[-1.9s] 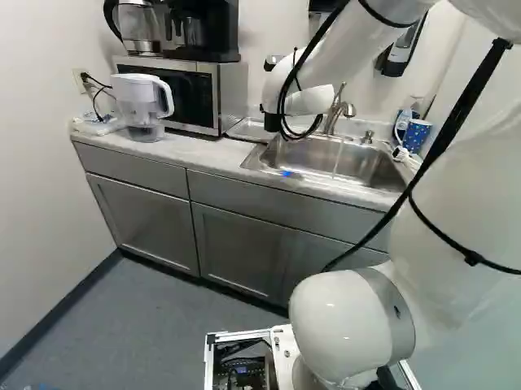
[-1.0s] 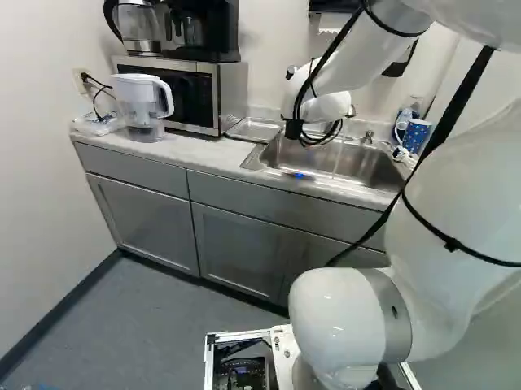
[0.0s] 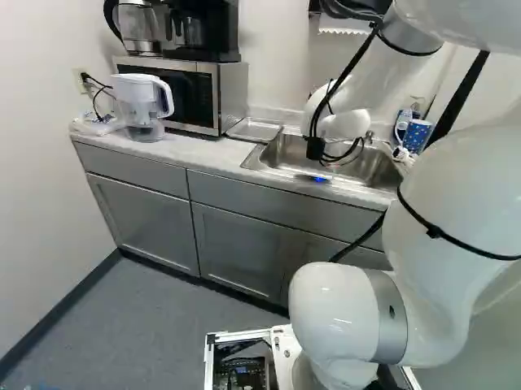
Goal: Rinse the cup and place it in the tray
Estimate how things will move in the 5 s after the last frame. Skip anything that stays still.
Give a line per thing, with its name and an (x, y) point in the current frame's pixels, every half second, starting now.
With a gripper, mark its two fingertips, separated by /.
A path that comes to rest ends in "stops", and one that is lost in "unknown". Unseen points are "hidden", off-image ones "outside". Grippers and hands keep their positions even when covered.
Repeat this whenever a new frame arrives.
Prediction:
black cup: (317, 143) (323, 144) (329, 146) (335, 147) (339, 146) stops
robot gripper: (307, 137)/(326, 139) (314, 139)/(333, 141) (320, 140)/(339, 142) (326, 141)/(345, 144) (330, 140)/(348, 143) stops

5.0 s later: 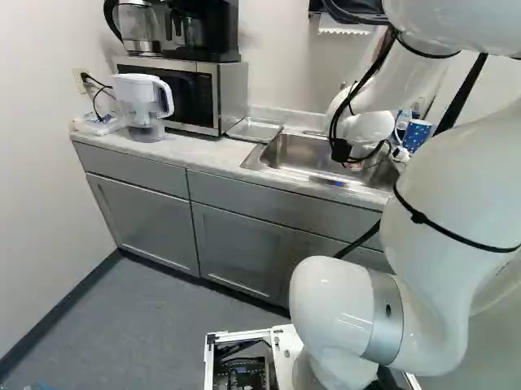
black cup: (343, 145) (343, 145) (343, 145) (343, 145) (343, 145) (342, 145) (341, 145) (332, 145) (322, 145) (313, 142) (310, 133)
robot gripper: (333, 140)/(352, 142) (333, 140)/(352, 142) (333, 140)/(352, 142) (333, 140)/(352, 142) (333, 140)/(352, 142) (333, 140)/(351, 142) (332, 140)/(350, 142) (323, 140)/(342, 142) (312, 139)/(332, 141) (303, 135)/(323, 138) (300, 127)/(320, 129)

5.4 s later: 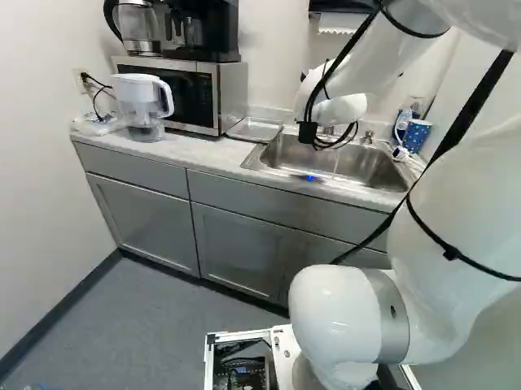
black cup: (309, 126) (307, 120) (305, 115) (305, 109) (305, 106) (304, 106) (304, 105) (304, 105) stops
robot gripper: (298, 120)/(318, 122) (296, 114)/(317, 115) (294, 107)/(315, 110) (294, 100)/(315, 103) (295, 97)/(315, 102) (296, 96)/(315, 105) (299, 95)/(313, 108) (303, 94)/(311, 111) (305, 92)/(309, 112) stops

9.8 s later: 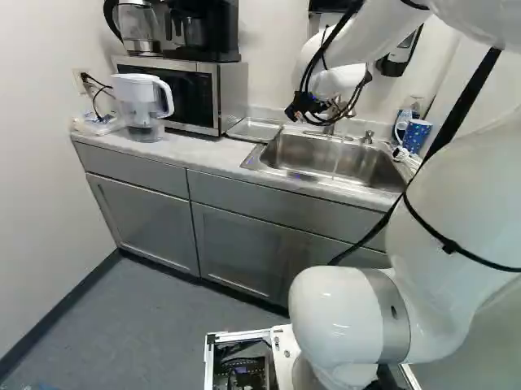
black cup: (304, 105) (304, 106) (304, 106) (300, 105) (295, 104) (285, 102) (273, 102) (264, 104) (261, 107) (261, 112) (260, 119)
robot gripper: (300, 94)/(313, 110) (298, 95)/(314, 106) (295, 96)/(315, 102) (290, 96)/(310, 100) (285, 95)/(305, 98) (274, 94)/(295, 96) (262, 96)/(282, 97) (253, 99)/(274, 101) (251, 102)/(271, 104) (250, 107)/(270, 109) (249, 114)/(269, 115)

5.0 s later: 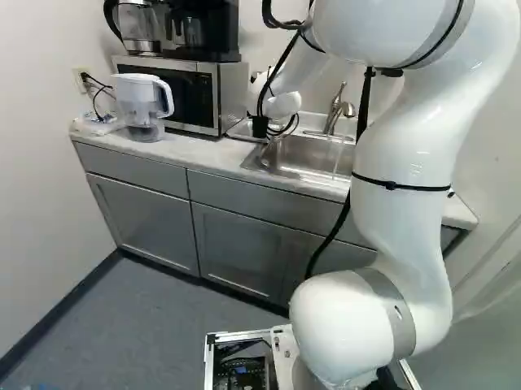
robot gripper: (249, 114)/(269, 115) (244, 113)/(274, 115) (244, 106)/(276, 109) (245, 98)/(277, 101) (250, 91)/(282, 93) (256, 83)/(287, 85) (264, 78)/(296, 81) (276, 80)/(308, 82) (289, 81)/(321, 83) (296, 78)/(327, 81) (301, 75)/(333, 78)

